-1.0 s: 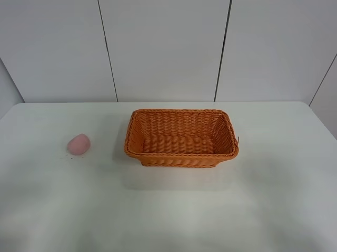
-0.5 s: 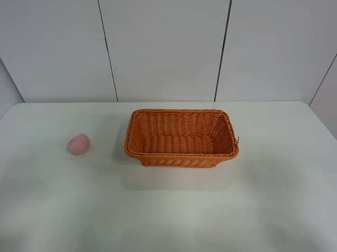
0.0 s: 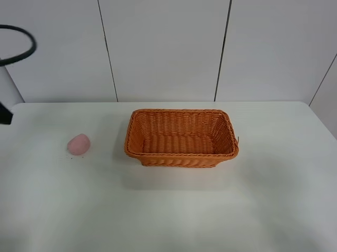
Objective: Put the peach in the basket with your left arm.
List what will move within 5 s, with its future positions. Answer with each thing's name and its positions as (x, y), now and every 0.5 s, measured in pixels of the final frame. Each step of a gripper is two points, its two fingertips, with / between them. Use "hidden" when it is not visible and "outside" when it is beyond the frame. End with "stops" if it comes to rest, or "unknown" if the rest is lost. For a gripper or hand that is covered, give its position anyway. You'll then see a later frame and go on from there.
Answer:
pink peach: (79, 144) (79, 144) (79, 144) (79, 144) (79, 144) (76, 136) (69, 117) (122, 109) (173, 127) (176, 144) (176, 145)
black robot gripper: outside (38, 123)/(66, 123) (57, 133)/(83, 133) (67, 139)/(91, 139) (66, 142)/(89, 143) (65, 134)/(83, 136) (63, 113)/(71, 117) (118, 104)/(124, 110) (168, 122)/(178, 128) (149, 131)/(169, 137) (106, 116)/(129, 119)

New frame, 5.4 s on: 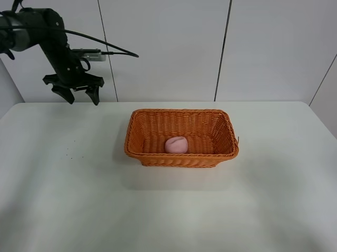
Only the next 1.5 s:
black robot gripper: (71, 104)/(96, 105) (61, 102)/(86, 103) outside outside

